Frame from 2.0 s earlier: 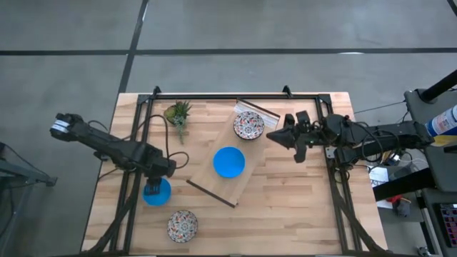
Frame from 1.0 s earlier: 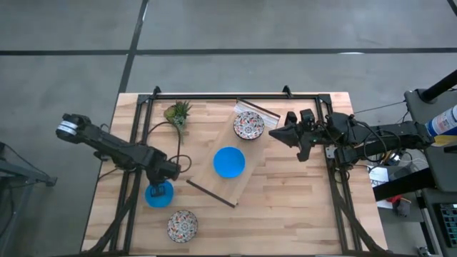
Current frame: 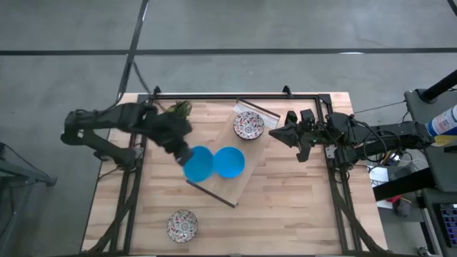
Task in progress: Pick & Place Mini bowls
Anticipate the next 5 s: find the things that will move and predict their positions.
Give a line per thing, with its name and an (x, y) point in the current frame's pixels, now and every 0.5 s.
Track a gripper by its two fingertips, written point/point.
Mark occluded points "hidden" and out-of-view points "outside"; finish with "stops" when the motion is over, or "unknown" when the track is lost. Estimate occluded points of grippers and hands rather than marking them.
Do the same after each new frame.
blue bowl: (198, 163) (228, 150) (228, 158) stops
robot's left gripper: (192, 154)/(192, 154) (219, 141)/(219, 141) (221, 148)/(221, 148) (220, 147)/(222, 149) (205, 154)/(207, 157) (185, 178)/(187, 183) (173, 196)/(175, 201) (174, 214)/(177, 218) (174, 215)/(176, 219) (174, 215)/(177, 219) (179, 217)/(179, 217)
robot's right gripper: (269, 133)/(269, 133) (273, 128)/(273, 128) (274, 131)/(274, 131) (274, 131)/(274, 131) (275, 137)/(275, 137) (275, 137)/(275, 137) (278, 137)/(278, 137) (280, 141)/(280, 141) stops

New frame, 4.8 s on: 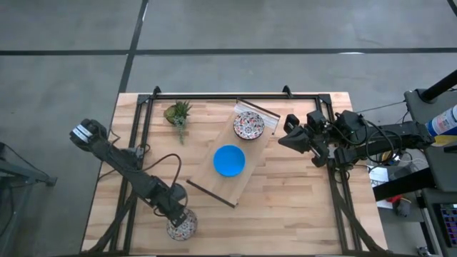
floral patterned bowl: (181, 224) (187, 223) (199, 196) (210, 166) (223, 126) (243, 115) (250, 117) (248, 119) (248, 121) stops
robot's left gripper: (177, 217)/(178, 217) (180, 217)/(180, 217) (183, 205)/(183, 205) (198, 161)/(198, 161) (209, 121)/(209, 121) (231, 111)/(231, 111) (235, 111)/(235, 111) (234, 113)/(234, 113) stops
robot's right gripper: (279, 141)/(279, 141) (279, 142)/(279, 141) (280, 141)/(280, 141) (284, 139)/(284, 139) stops

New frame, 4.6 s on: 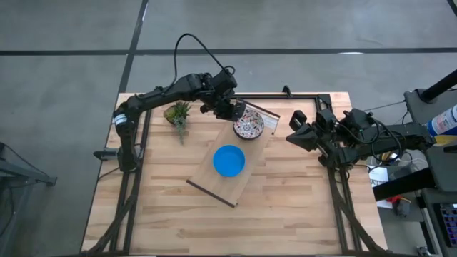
robot's left gripper: (234, 117)/(236, 117) (232, 115)/(235, 115) (226, 115)/(226, 116) (226, 125)/(226, 125) (195, 144)/(195, 144) (182, 145)/(182, 145) (179, 149)/(179, 149) stops
robot's right gripper: (287, 139)/(287, 139) (287, 139)/(287, 139) (280, 135)/(280, 135) (279, 136)/(279, 136) (280, 142)/(280, 142) (278, 150)/(278, 150) (283, 150)/(283, 150) (289, 151)/(289, 151) (287, 154)/(287, 154) stops

